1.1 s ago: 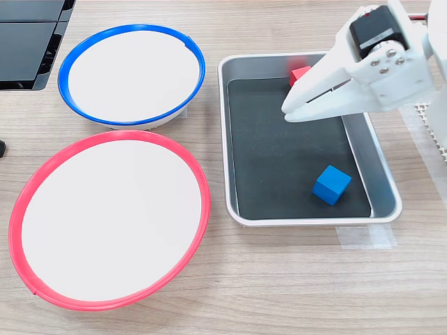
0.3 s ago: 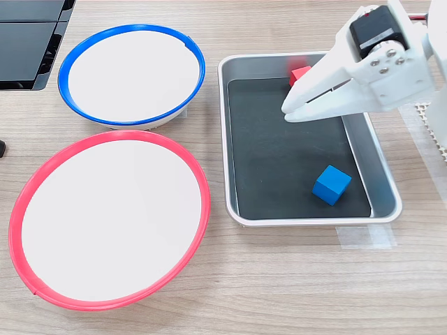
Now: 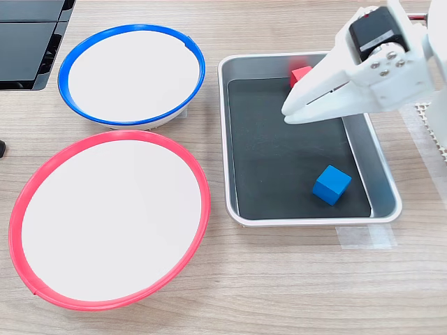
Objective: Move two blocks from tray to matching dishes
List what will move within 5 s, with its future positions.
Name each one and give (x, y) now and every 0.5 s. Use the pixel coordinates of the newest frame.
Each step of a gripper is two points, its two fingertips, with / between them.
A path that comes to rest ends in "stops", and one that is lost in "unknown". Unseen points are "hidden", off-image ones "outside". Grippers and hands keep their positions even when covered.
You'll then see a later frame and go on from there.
red cube: (304, 81) (304, 81) (304, 81) (275, 84) (246, 86) (180, 157) (108, 249) stops
white robot gripper: (283, 112)/(286, 120) (318, 38)/(329, 38) (282, 70)/(312, 58) (254, 76)/(285, 69) (226, 83)/(258, 79) (175, 127)/(216, 125) (180, 162)/(219, 162) (313, 157)/(331, 149) (318, 185)/(347, 168) (316, 192)/(347, 172) (319, 194)/(345, 175)

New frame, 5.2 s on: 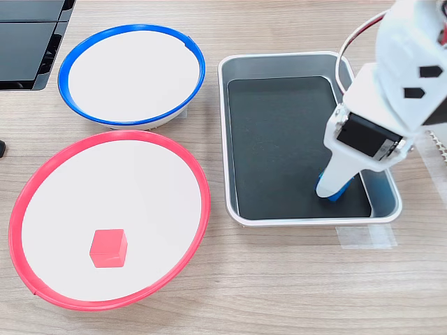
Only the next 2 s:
blue cube: (335, 182) (217, 71) (130, 88) (120, 94) (122, 95)
white robot gripper: (321, 195)/(344, 177) (198, 71)/(233, 66) (90, 71)/(163, 61) (178, 22)/(198, 25) (265, 77)/(268, 86)

